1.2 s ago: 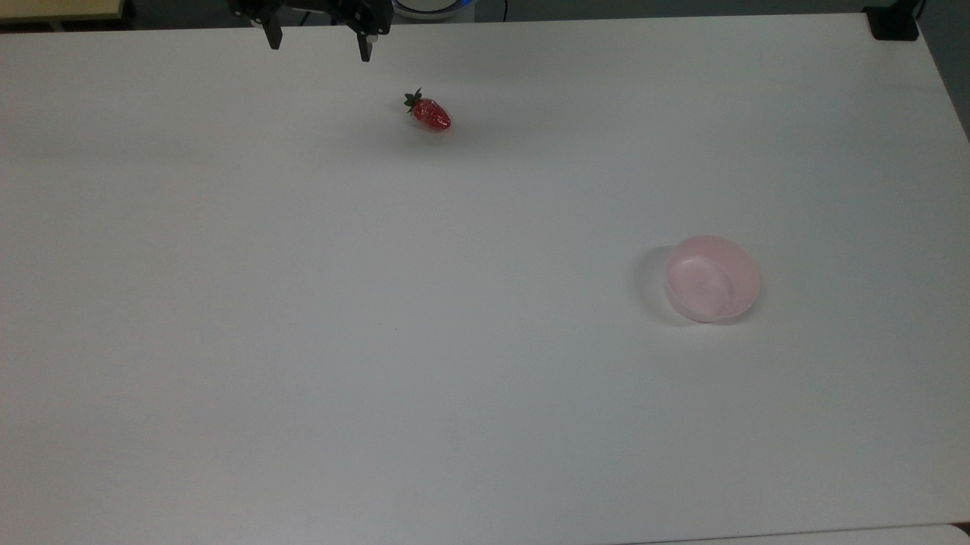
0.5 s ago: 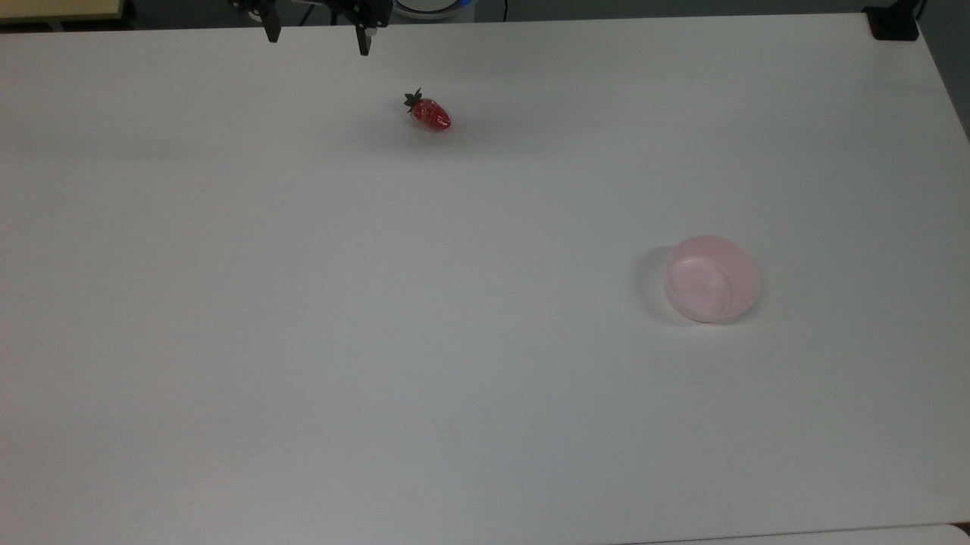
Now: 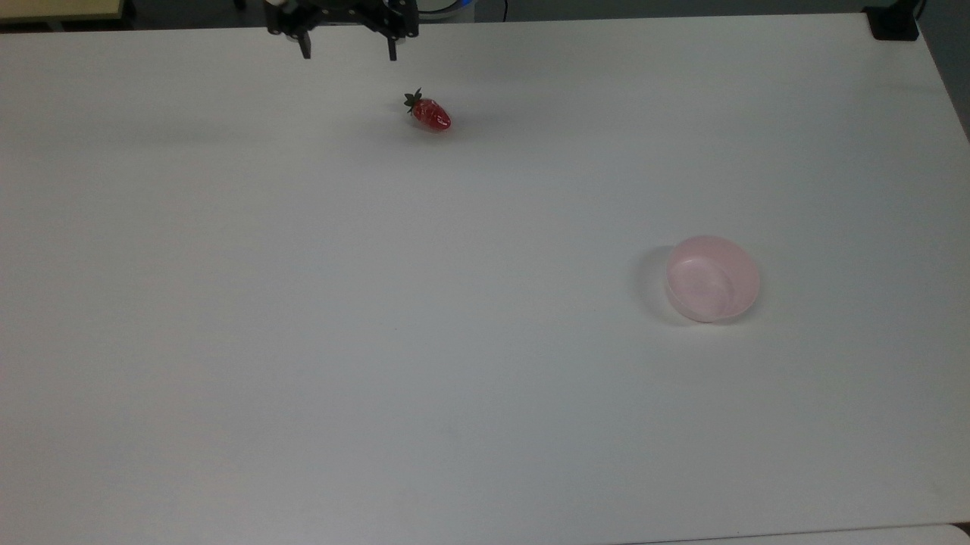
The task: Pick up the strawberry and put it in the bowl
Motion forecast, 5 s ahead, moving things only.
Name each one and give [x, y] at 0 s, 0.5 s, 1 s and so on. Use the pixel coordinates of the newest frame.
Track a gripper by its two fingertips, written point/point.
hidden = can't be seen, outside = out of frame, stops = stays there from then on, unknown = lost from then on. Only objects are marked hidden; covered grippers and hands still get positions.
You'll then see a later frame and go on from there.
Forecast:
red strawberry: [429, 112] [429, 112] [429, 112] [429, 112] [429, 112] [428, 112] [431, 106] [474, 100] [622, 173] [700, 270] [714, 287]
black two-finger gripper: [306, 58]/[393, 61] [354, 91]/[422, 71] [401, 115]/[449, 80] [414, 124]/[452, 89] [418, 129]/[454, 96] [420, 127]/[448, 101] [423, 119]/[445, 99] [462, 113]/[489, 95] [601, 184]/[640, 176] [678, 263]/[727, 265] [616, 224]/[684, 230]

